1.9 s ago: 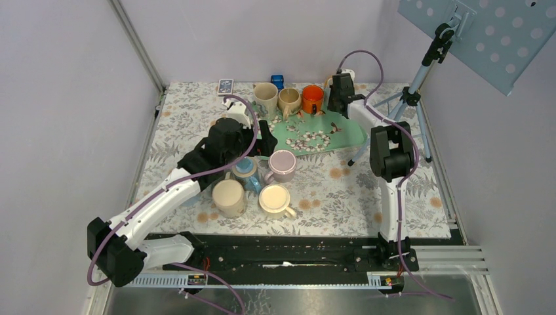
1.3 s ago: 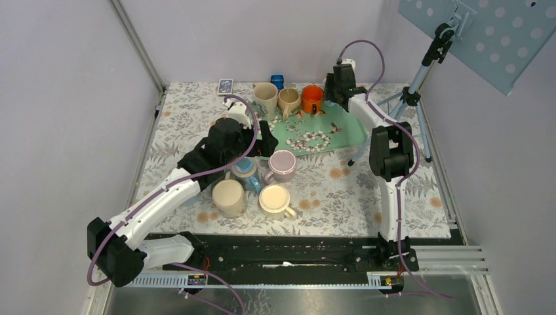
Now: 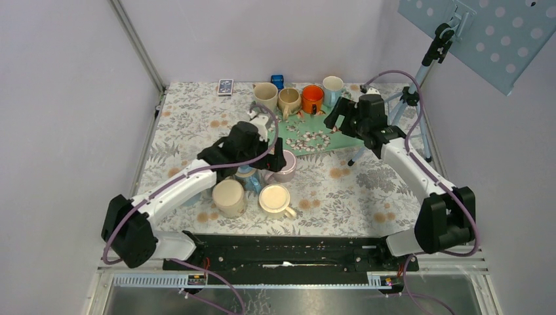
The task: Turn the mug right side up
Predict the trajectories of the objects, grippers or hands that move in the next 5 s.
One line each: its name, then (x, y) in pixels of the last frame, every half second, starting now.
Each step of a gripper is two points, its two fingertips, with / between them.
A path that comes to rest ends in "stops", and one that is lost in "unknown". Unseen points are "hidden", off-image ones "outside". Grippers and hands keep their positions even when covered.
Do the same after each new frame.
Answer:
pink mug: (281, 165) (281, 165) hidden hidden hidden hidden hidden hidden (302, 165) stops
robot's left gripper: (263, 158)/(286, 163) (266, 173)/(288, 180) (273, 175)/(295, 183) (285, 175)/(301, 182) (291, 174)/(301, 179) (289, 173)/(297, 177) (291, 173)/(298, 176) (294, 173)/(298, 175) (293, 172)/(297, 173) (296, 162)/(300, 163) (296, 159)/(300, 159)
robot's right gripper: (325, 121)/(346, 128) (326, 127)/(346, 134) (326, 132)/(346, 138) (327, 134)/(347, 140) (327, 135)/(348, 142) (327, 136)/(348, 142) (327, 138)/(348, 144) (328, 138)/(348, 144) (328, 146)/(348, 152) (324, 155)/(341, 162) (319, 161)/(335, 168)

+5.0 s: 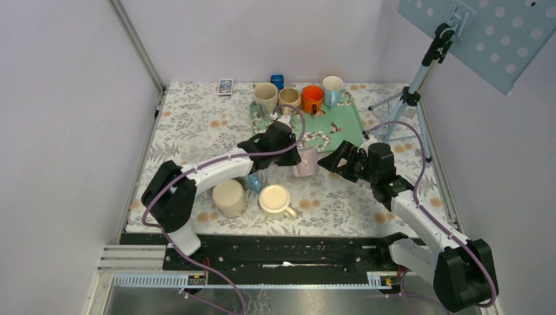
pink mug: (305, 162) (309, 158) (315, 154) (319, 150) (320, 147) (319, 144) (317, 140) (318, 138) (321, 133) (324, 125) (328, 123)
robot's left gripper: (296, 159)/(300, 159) (300, 159)/(303, 157) (306, 157)/(308, 154) (308, 158)/(309, 155) (311, 156)/(312, 153) (311, 157)/(312, 153) (309, 156)/(310, 153) (308, 159)/(312, 153) (295, 156)/(308, 142) (284, 130)/(302, 123) (261, 127)/(283, 127)
robot's right gripper: (319, 162)/(334, 169) (305, 165)/(318, 173) (304, 168)/(312, 178) (306, 161)/(309, 171) (307, 156)/(308, 165) (308, 157)/(308, 161) (305, 156)/(307, 159) (307, 158)/(310, 160) (312, 152)/(316, 154) (314, 142)/(318, 144) (326, 134)/(330, 135)

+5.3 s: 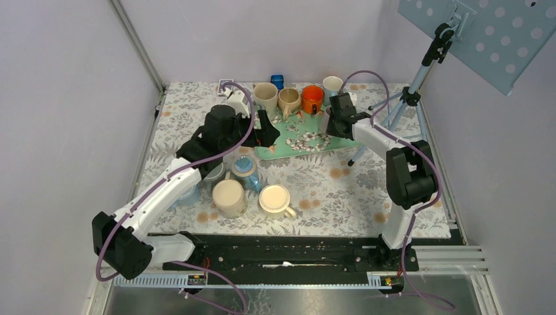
pink mug: (332, 122) (341, 118) (345, 115) stops
robot's left gripper: (256, 131)/(279, 132) (255, 132)/(277, 134) (253, 133)/(276, 134) (253, 132)/(275, 133) (254, 133)/(276, 134) (255, 134)/(277, 135) (262, 160)/(285, 161) (266, 185)/(291, 189) (259, 210)/(284, 213) (261, 202)/(286, 202) (274, 181)/(298, 184)
robot's right gripper: (330, 131)/(335, 132) (338, 129)/(343, 130) (342, 127)/(346, 127) (341, 124)/(347, 125) (337, 122)/(353, 124) (335, 116)/(358, 122) (322, 139)/(344, 144) (312, 159)/(334, 162) stops

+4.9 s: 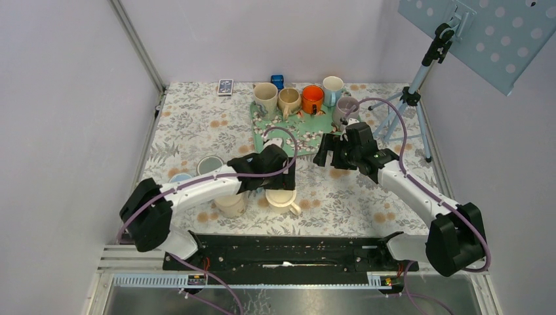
cream ribbed mug: (281, 198) hidden hidden hidden hidden hidden hidden hidden (285, 182) (292, 161) (302, 145)
robot's left gripper: (270, 183)/(294, 185) (269, 177)/(294, 180) (274, 209)/(300, 214) (281, 211)/(307, 213) (276, 194)/(294, 194) (278, 195)/(288, 195) (279, 195)/(289, 196) (282, 193)/(285, 194) (282, 191)/(285, 192) (287, 175)/(290, 175) (296, 160)/(298, 160)
robot's right gripper: (314, 160)/(335, 163) (317, 160)/(338, 162) (320, 165)/(342, 168) (325, 168)/(347, 172) (326, 170)/(347, 174) (325, 170)/(346, 174) (324, 170)/(346, 173) (324, 170)/(345, 174) (322, 171)/(343, 176) (315, 171)/(333, 177) (304, 161)/(313, 166)

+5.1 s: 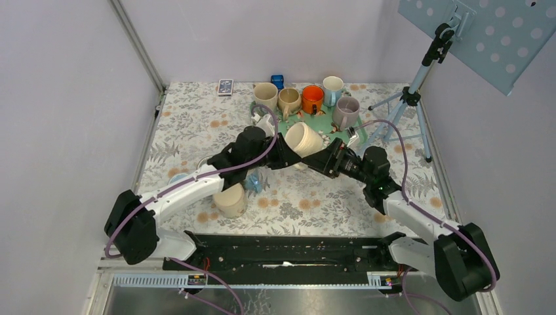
cream ribbed mug: (304, 141) (310, 133) (316, 125) stops
robot's left gripper: (298, 158)/(301, 158) (304, 147)/(306, 146) (310, 145)/(312, 145) (312, 145)/(313, 144) (311, 145)/(313, 143) (307, 148)/(313, 145) (299, 153)/(309, 149) (286, 153)/(304, 151) (276, 152)/(296, 153) stops
robot's right gripper: (302, 159)/(309, 164) (306, 152)/(305, 157) (306, 149)/(304, 152) (307, 150)/(305, 151) (306, 150)/(306, 151) (307, 152)/(308, 153) (313, 159)/(316, 160) (317, 153)/(321, 154) (317, 143)/(321, 144) (313, 133)/(318, 133) (314, 133)/(318, 133)

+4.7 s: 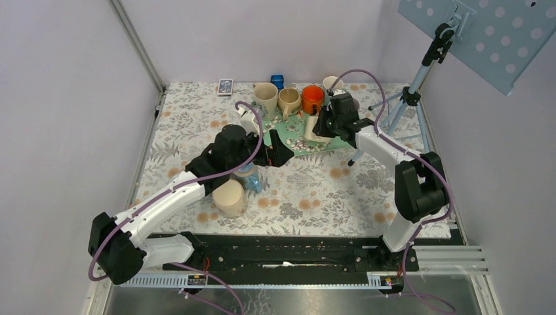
cream ribbed mug: (317, 129) (319, 127) (321, 125) (321, 122) stops
robot's left gripper: (273, 150)/(293, 153) (272, 149)/(292, 152) (271, 151)/(291, 153) (270, 152)/(290, 154) (270, 152)/(290, 154) (270, 152)/(290, 154) (270, 152)/(290, 154) (264, 154)/(286, 154) (242, 168)/(266, 163) (228, 170)/(253, 162) (236, 165)/(261, 160)
robot's right gripper: (314, 130)/(318, 131) (312, 135)/(316, 135) (311, 136)/(315, 136) (310, 133)/(315, 133) (310, 141)/(323, 140) (308, 137)/(329, 136) (309, 125)/(330, 126) (312, 123)/(335, 124) (313, 130)/(335, 133) (309, 133)/(330, 137) (310, 134)/(331, 138)

